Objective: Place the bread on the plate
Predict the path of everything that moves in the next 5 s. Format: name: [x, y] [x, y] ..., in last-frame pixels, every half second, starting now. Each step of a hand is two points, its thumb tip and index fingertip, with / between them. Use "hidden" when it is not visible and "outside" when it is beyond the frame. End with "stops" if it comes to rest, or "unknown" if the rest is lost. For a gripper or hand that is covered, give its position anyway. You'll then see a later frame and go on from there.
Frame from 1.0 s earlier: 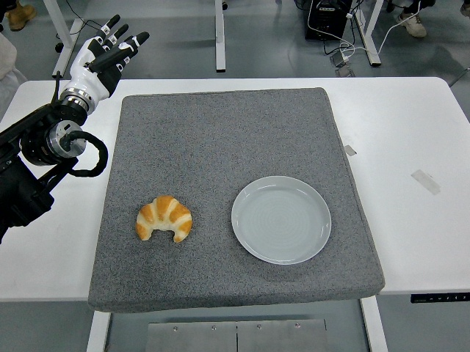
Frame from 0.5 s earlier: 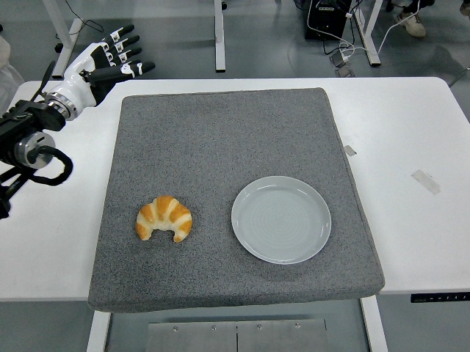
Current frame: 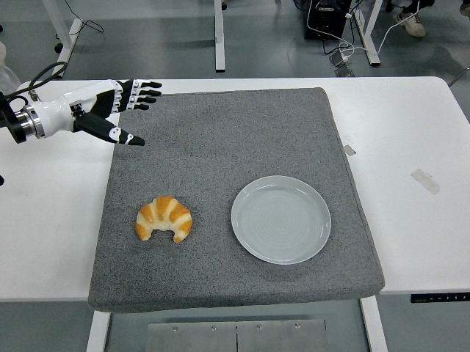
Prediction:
croissant bread: [164, 217] [164, 217] [164, 217] [164, 217] [164, 217] [164, 217] [164, 214] [168, 197] [190, 161] [220, 137] [258, 158]
white and black robot hand: [144, 143]/[161, 85] [148, 197]/[191, 142] [139, 215]/[188, 166] [129, 230]/[182, 185] [138, 236]/[189, 196] [147, 232]/[191, 200] [155, 226]/[188, 205] [166, 203]/[192, 188] [190, 166]/[215, 152] [220, 143]/[247, 130] [258, 162]/[287, 154]

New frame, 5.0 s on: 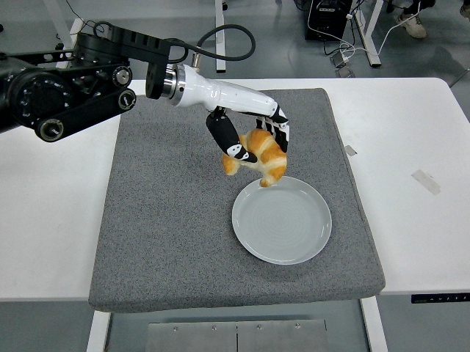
croissant bread: [256, 155] [279, 183] [271, 200] [269, 211] [267, 211] [266, 206] [272, 203] stops
white and black robot hand: [256, 160]/[285, 151] [280, 187]/[308, 182] [272, 204]/[298, 199] [270, 215]/[294, 210] [268, 215]/[291, 210] [266, 210]/[290, 204] [261, 212]/[316, 178] [302, 162]/[342, 103] [247, 56]/[237, 1] [206, 45]/[191, 13] [164, 34]/[146, 25]

